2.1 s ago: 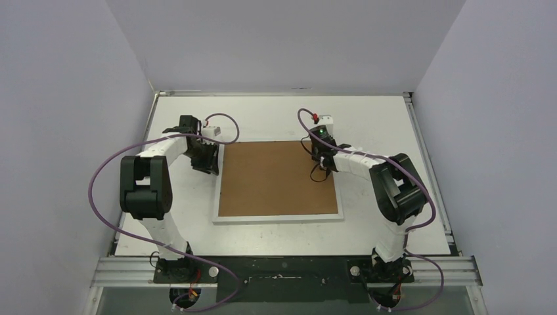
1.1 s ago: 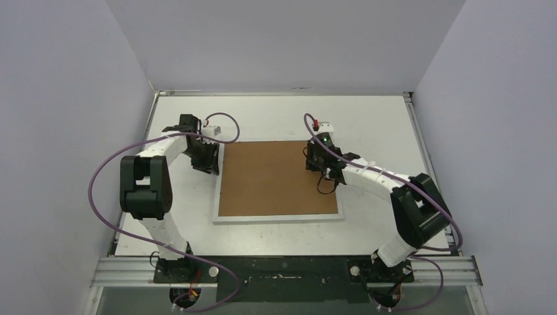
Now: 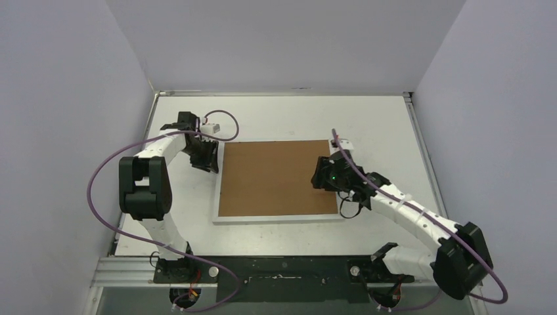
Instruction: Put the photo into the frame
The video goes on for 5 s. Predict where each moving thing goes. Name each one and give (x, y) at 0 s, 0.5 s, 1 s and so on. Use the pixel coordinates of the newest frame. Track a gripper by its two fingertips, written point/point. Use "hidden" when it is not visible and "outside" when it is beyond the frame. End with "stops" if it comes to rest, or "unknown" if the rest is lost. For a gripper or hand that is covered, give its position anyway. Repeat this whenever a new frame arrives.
brown backing board: (277, 178) (277, 178) (277, 178) (276, 176) (272, 169) (269, 162) (265, 156) (265, 153) (267, 146) (270, 136) (266, 113)
robot's left gripper: (211, 171)/(218, 171) (211, 171)/(218, 171) (212, 177)/(219, 177) (215, 177)/(219, 177) (215, 175)/(219, 175) (212, 173)/(216, 173) (212, 173)/(216, 173) (214, 173)/(217, 173) (213, 173)/(217, 173) (195, 148)/(204, 148) (187, 134)/(202, 130)
robot's right gripper: (312, 181)/(325, 182) (329, 189)/(341, 192) (326, 194)/(337, 198) (325, 194)/(336, 198) (323, 185)/(333, 190) (317, 162)/(322, 167) (308, 153)/(310, 159) (302, 140)/(307, 146) (307, 150)/(308, 151) (311, 137)/(312, 138) (321, 115)/(320, 116)

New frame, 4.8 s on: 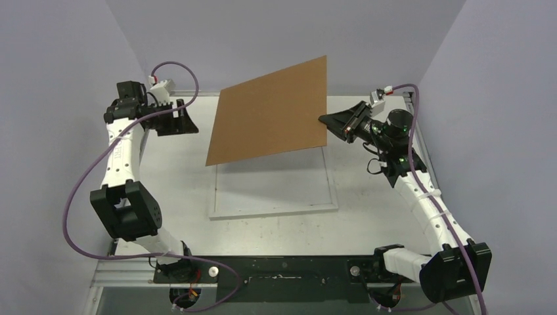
brown backing board: (270, 114) (258, 110) (257, 118) (250, 122) (243, 124) (232, 133) (245, 136) (254, 146) (258, 153) (261, 155) (264, 157)
robot's left gripper: (183, 131)/(198, 130) (192, 130)/(202, 123) (194, 121)/(194, 120) (192, 122)/(194, 118) (195, 114)/(195, 112) (192, 116)/(193, 116) (201, 121)/(201, 120) (210, 137)/(211, 136) (217, 146)/(217, 145) (221, 145)/(221, 144) (223, 149)/(223, 148)
robot's right gripper: (320, 118)/(320, 120) (320, 117)/(320, 119) (319, 126)/(319, 128) (312, 151)/(312, 152) (301, 156)/(301, 158) (307, 151)/(311, 154) (322, 153)/(330, 157) (327, 148)/(336, 153) (327, 147)/(335, 152) (328, 150)/(335, 155) (327, 154)/(335, 160)

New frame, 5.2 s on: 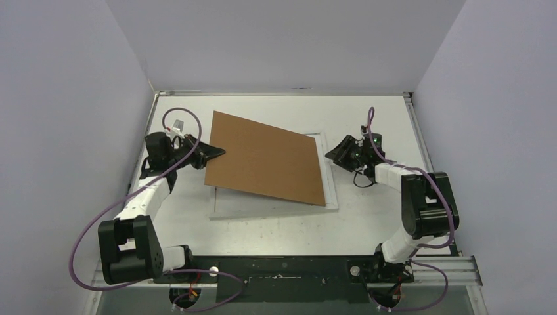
robot's right gripper: (327, 155)/(334, 160) (326, 158)/(333, 163) (325, 160)/(331, 166) (324, 162)/(330, 168) stops

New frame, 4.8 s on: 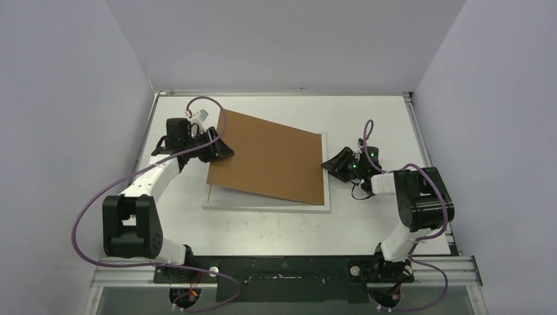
robot's left gripper: (228, 154)/(234, 152) (225, 157)/(236, 155) (220, 162)/(241, 162) (218, 162)/(240, 164) (217, 158)/(240, 162) (217, 155)/(241, 161) (218, 155)/(241, 160) (219, 155)/(243, 160) (223, 158)/(246, 162) stops
robot's right gripper: (321, 165)/(327, 170) (321, 165)/(327, 170) (321, 166)/(326, 171) (320, 166)/(325, 171) (320, 166)/(325, 172) (320, 167)/(326, 172) (321, 167)/(326, 172) (321, 163)/(329, 168) (272, 179)/(285, 166) (252, 205)/(258, 191) (244, 205)/(248, 194)

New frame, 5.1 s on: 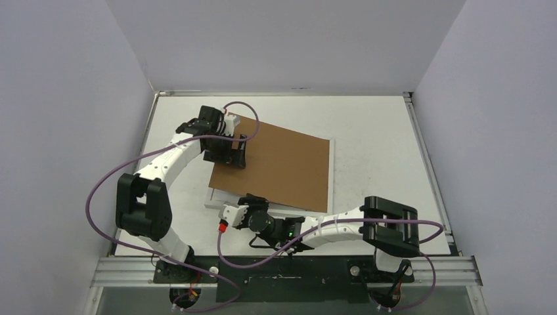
robot's left gripper: (223, 162)/(245, 166) (223, 163)/(245, 166) (223, 163)/(245, 166) (223, 162)/(245, 165) (223, 163)/(245, 166) (223, 162)/(245, 166) (222, 163)/(244, 167) (220, 163)/(243, 167) (207, 155)/(230, 159) (207, 157)/(230, 160) (207, 149)/(229, 152)
robot's right gripper: (243, 202)/(247, 193) (242, 203)/(243, 198) (242, 197)/(244, 194) (241, 199)/(244, 194) (242, 205)/(246, 199) (242, 199)/(246, 193) (244, 194)/(246, 191) (245, 191)/(245, 190) (245, 192)/(246, 191) (246, 197)/(252, 189) (247, 206)/(259, 197)

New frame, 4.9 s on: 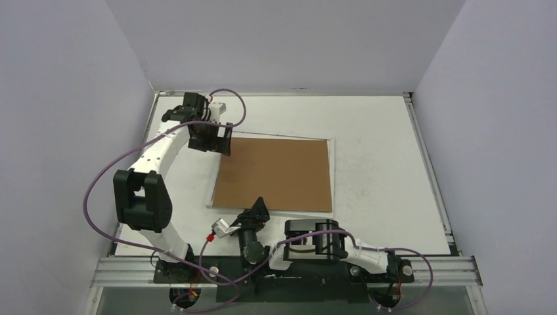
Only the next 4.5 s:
robot's left gripper: (207, 150)/(230, 154) (204, 149)/(227, 151) (197, 150)/(219, 152) (197, 155)/(208, 156) (207, 167)/(211, 168) (212, 167)/(214, 168) (211, 168)/(214, 169) (213, 167)/(216, 168) (213, 161)/(216, 162) (215, 163)/(218, 164)
robot's right gripper: (247, 206)/(259, 196) (241, 198)/(257, 185) (238, 206)/(255, 187) (310, 123)/(334, 124) (328, 152)/(348, 158) (333, 157)/(347, 167) (327, 151)/(340, 161) (323, 150)/(336, 159) stops

